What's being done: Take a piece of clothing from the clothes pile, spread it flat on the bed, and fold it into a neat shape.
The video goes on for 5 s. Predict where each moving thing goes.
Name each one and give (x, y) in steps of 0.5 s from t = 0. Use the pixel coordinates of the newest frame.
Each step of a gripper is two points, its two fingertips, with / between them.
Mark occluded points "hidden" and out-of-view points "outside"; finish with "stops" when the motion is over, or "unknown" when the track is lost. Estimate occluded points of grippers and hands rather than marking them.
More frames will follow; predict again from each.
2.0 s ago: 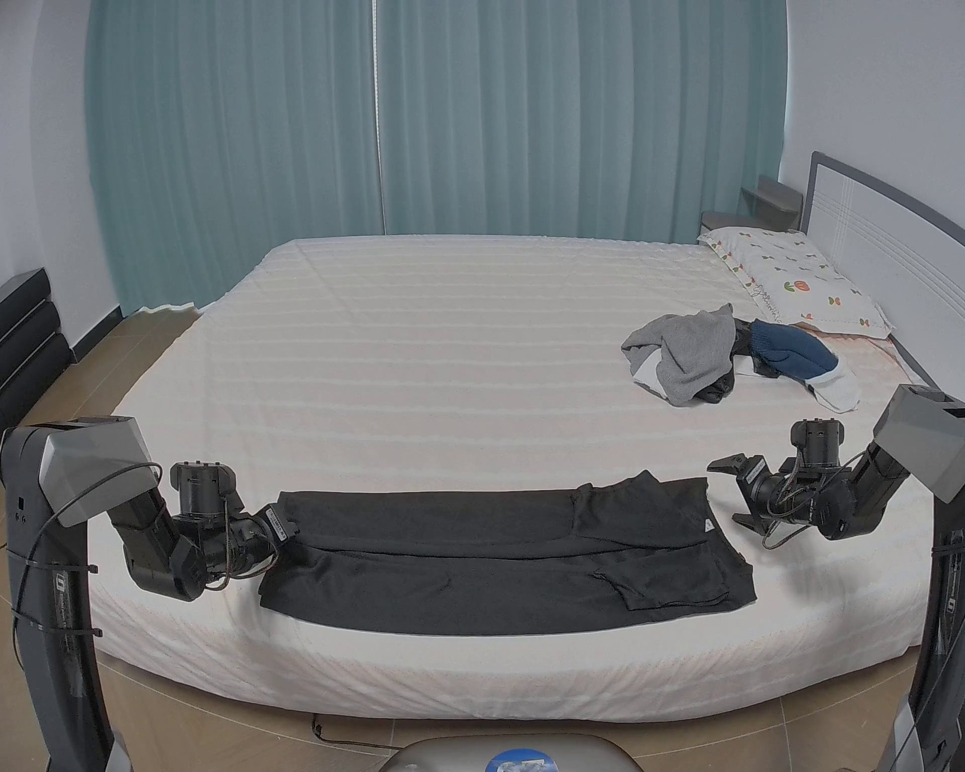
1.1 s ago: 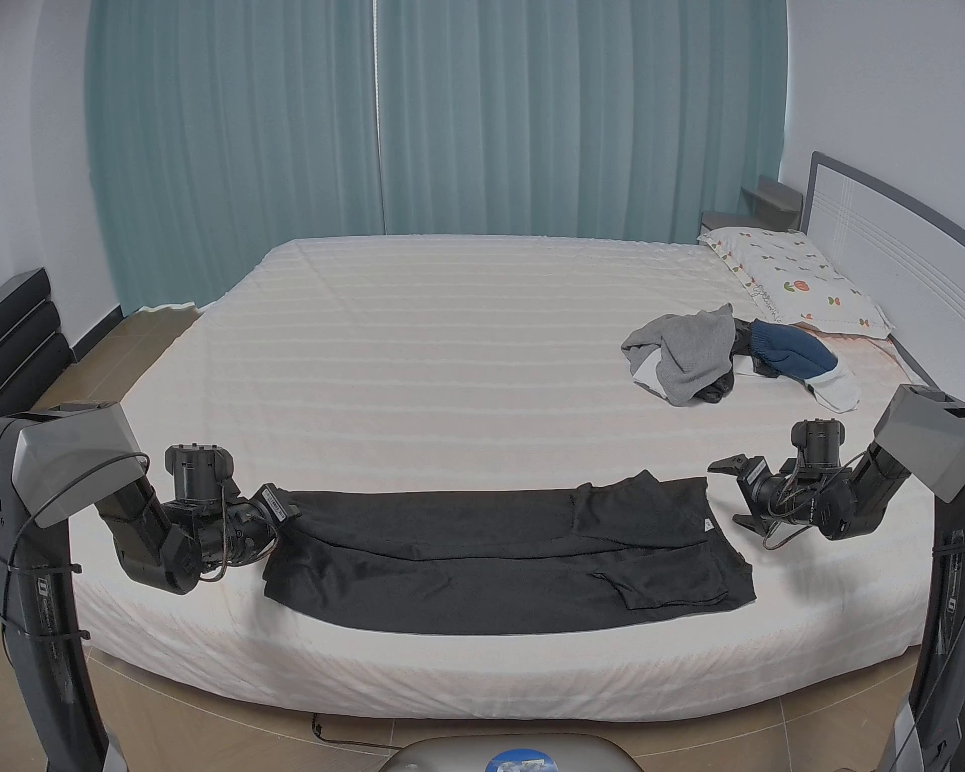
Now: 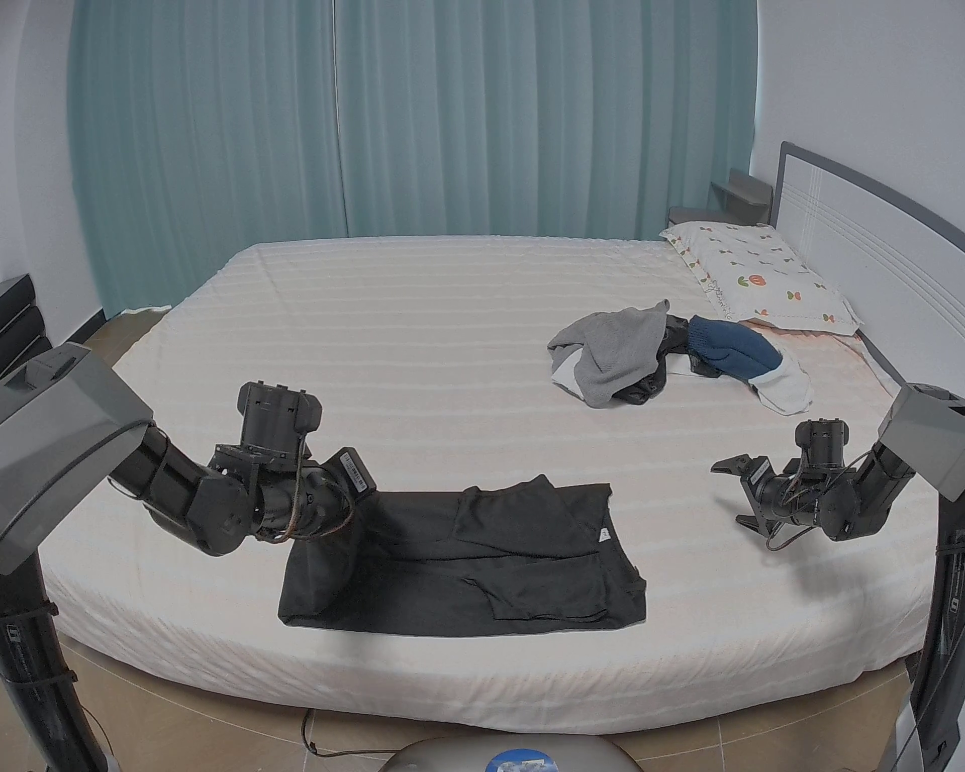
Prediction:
black shirt: (466, 561) (426, 563) (408, 566) (405, 570) (401, 573) (418, 572) (467, 571) (538, 571) (559, 577) stops
robot's left gripper: (366, 492)/(371, 489) (435, 488)/(440, 484) (445, 510)/(467, 493) (418, 513)/(474, 459) (357, 528)/(393, 464) (328, 535)/(354, 469) (305, 531)/(327, 466) stops
robot's right gripper: (718, 464)/(740, 512) (715, 465)/(738, 513) (712, 468)/(736, 516) (709, 470)/(733, 518) (689, 470)/(718, 517) (643, 478)/(687, 516) (616, 512)/(671, 538) (590, 525)/(655, 537) (589, 551)/(657, 552) (660, 574)/(725, 573) (692, 569)/(749, 576)

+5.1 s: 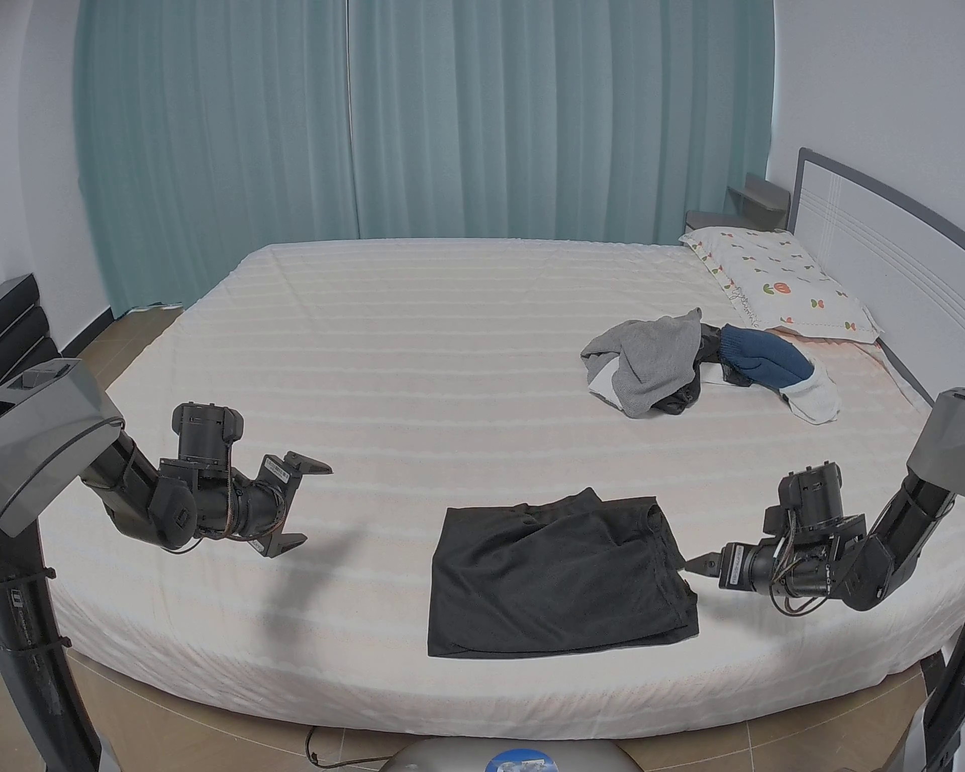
black shirt: (559, 579) (561, 587) (561, 596) (561, 600) (551, 601) (511, 604) stops
robot's left gripper: (306, 536)/(330, 472) (305, 537)/(330, 474) (306, 544)/(334, 483) (307, 542)/(334, 481) (328, 542)/(358, 481) (350, 545)/(397, 500) (379, 550)/(433, 515) (401, 537)/(412, 529) (390, 532)/(393, 530) stops
robot's right gripper: (689, 551)/(745, 561) (628, 498)/(672, 537) (618, 484)/(654, 528) (646, 480)/(677, 525) (645, 479)/(678, 523) (618, 482)/(656, 522) (584, 491)/(626, 525) (581, 492)/(623, 525) (577, 491)/(621, 520) (602, 514)/(612, 519) (621, 507)/(624, 509)

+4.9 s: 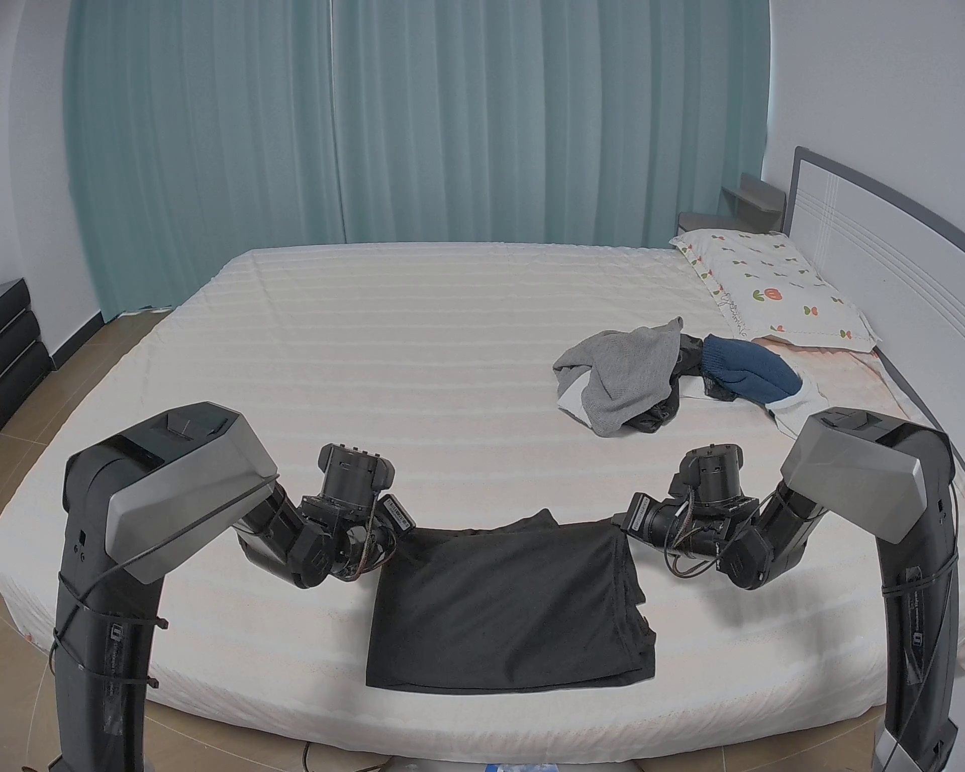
black shirt: (510, 608) (510, 608) (510, 608) (510, 598) (510, 578) stops
robot's left gripper: (386, 530)/(389, 527) (385, 530)/(388, 528) (362, 547)/(410, 507) (352, 556)/(399, 513) (351, 555)/(398, 512) (351, 555)/(398, 512) (349, 553)/(395, 509) (349, 553)/(395, 509) (349, 552)/(395, 509) (349, 552)/(395, 508) (364, 528)/(410, 484)
robot's right gripper: (619, 509)/(621, 511) (622, 506)/(625, 507) (606, 498)/(649, 524) (613, 532)/(659, 557) (603, 552)/(649, 573) (593, 562)/(636, 579) (627, 588)/(629, 588) (637, 594)/(639, 594) (605, 544)/(653, 555) (589, 471)/(630, 498) (593, 466)/(632, 494)

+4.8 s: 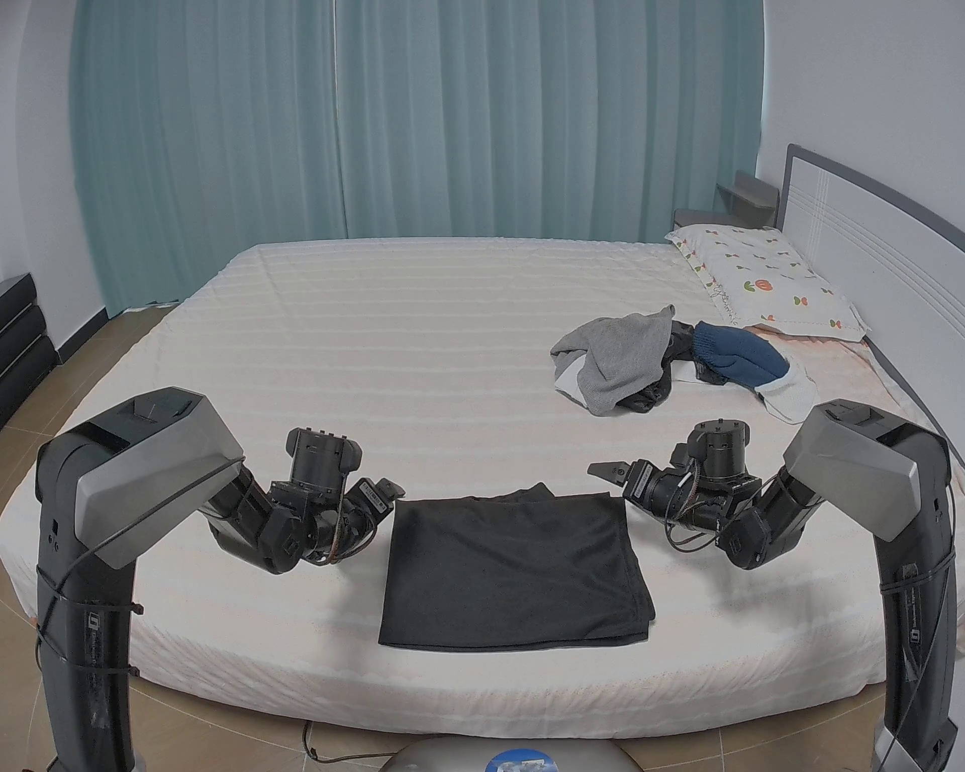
robot's left gripper: (356, 535)/(401, 490) (373, 522)/(413, 484) (398, 509)/(400, 507) (390, 503)/(393, 500) (390, 503)/(393, 501) (386, 508)/(388, 506) (378, 511)/(381, 508) stops
robot's right gripper: (593, 462)/(632, 490) (589, 473)/(628, 500) (611, 480)/(613, 482) (616, 474)/(618, 476) (609, 467)/(625, 480) (621, 466)/(659, 499) (622, 556)/(661, 583) (607, 578)/(648, 600) (627, 601)/(636, 604) (644, 608)/(646, 609) (649, 615)/(651, 616)

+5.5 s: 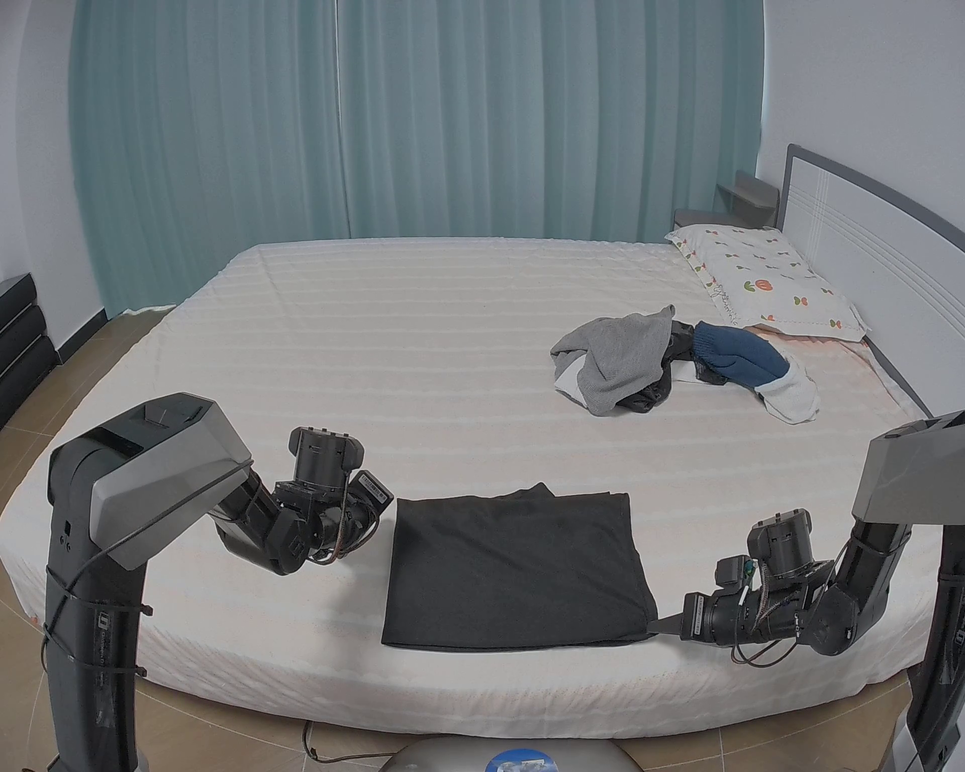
robot's left gripper: (376, 509)/(379, 506) (390, 523)/(392, 520) (366, 546)/(414, 510) (378, 560)/(432, 531) (404, 554)/(419, 547) (406, 554)/(410, 552) (405, 547)/(408, 545) (400, 543)/(403, 540) (395, 543)/(398, 540) (389, 546)/(392, 543) (389, 553)/(393, 550)
robot's right gripper: (649, 619)/(655, 621) (642, 582)/(684, 599) (646, 561)/(685, 584) (643, 559)/(682, 583) (643, 559)/(682, 583) (648, 551)/(685, 578) (652, 545)/(689, 573) stops

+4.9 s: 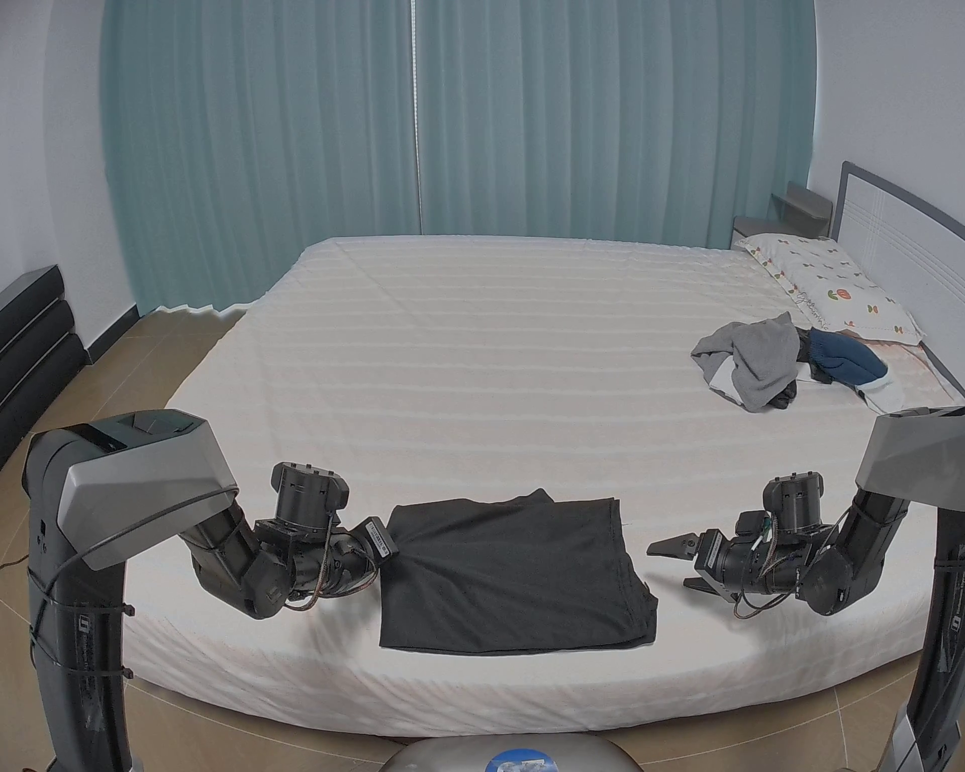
robot's left gripper: (389, 552)/(392, 549) (372, 568)/(413, 540) (367, 568)/(416, 529) (315, 560)/(357, 514) (217, 536)/(253, 478) (96, 520)/(128, 469) (12, 549)/(47, 536) outside/(24, 588) outside/(40, 624) outside/(35, 615) (7, 624)/(63, 638)
robot's right gripper: (651, 542)/(686, 574) (651, 542)/(686, 574) (644, 551)/(681, 581) (623, 577)/(665, 601) (659, 559)/(704, 581) (786, 501)/(827, 516) (874, 509)/(916, 504) (884, 617)/(929, 578) (902, 681)/(952, 616) (909, 661)/(962, 602) (902, 657)/(957, 604)

